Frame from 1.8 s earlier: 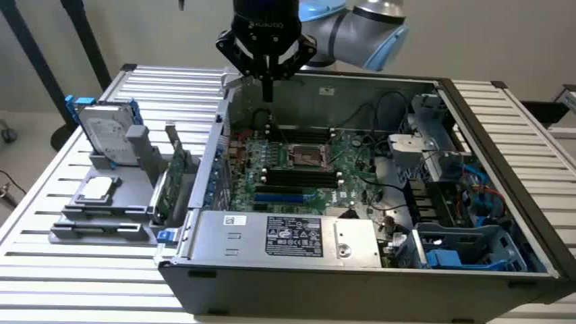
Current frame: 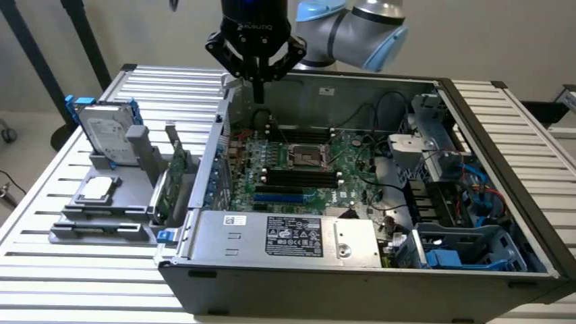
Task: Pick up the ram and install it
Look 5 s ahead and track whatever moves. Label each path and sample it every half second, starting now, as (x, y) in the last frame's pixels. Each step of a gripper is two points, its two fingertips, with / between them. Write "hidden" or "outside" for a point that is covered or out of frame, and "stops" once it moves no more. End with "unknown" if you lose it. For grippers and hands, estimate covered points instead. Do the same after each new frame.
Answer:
gripper: (259, 100)/(258, 100) (245, 103)/(244, 103) (232, 106)/(231, 106) (218, 108)/(218, 108) (202, 110)/(202, 110) (186, 112)/(185, 112) (169, 114)/(168, 114) (152, 116)/(151, 116) (134, 119)/(134, 119) (116, 120)/(116, 120) (98, 122)/(97, 122)

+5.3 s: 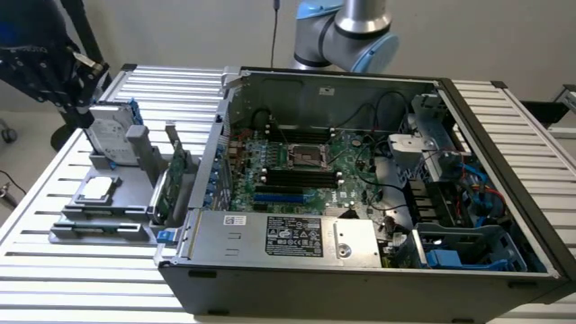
gripper: (87, 123)/(86, 123) (68, 125)/(68, 125) (59, 132)/(58, 132) (54, 138)/(54, 138) (52, 140)/(52, 140) stops

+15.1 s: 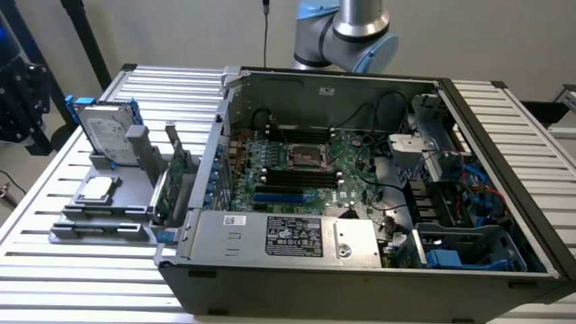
gripper: (43, 151)/(43, 151) (43, 151)/(43, 152) (48, 146)/(38, 158) (50, 143)/(35, 161) (50, 146)/(35, 164) (51, 152)/(36, 169) (53, 159)/(38, 176) (55, 165)/(41, 183) (57, 171)/(43, 189) (60, 176)/(46, 195) (62, 182)/(49, 200)

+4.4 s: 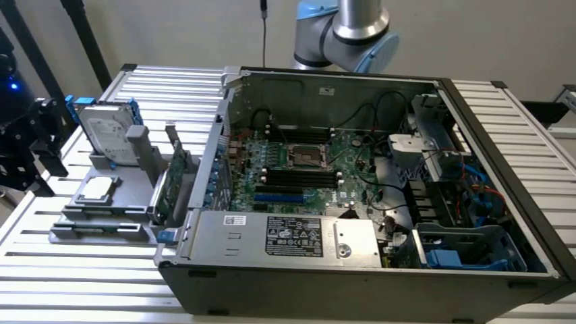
gripper: (59, 175)/(46, 194) (62, 181)/(48, 199) (64, 185)/(51, 204) (66, 191)/(54, 210) (67, 197)/(55, 216) (69, 202)/(57, 221) (72, 206)/(61, 225) (75, 209)/(64, 228) (78, 213)/(67, 231) (81, 215)/(71, 233) (85, 217)/(75, 235)

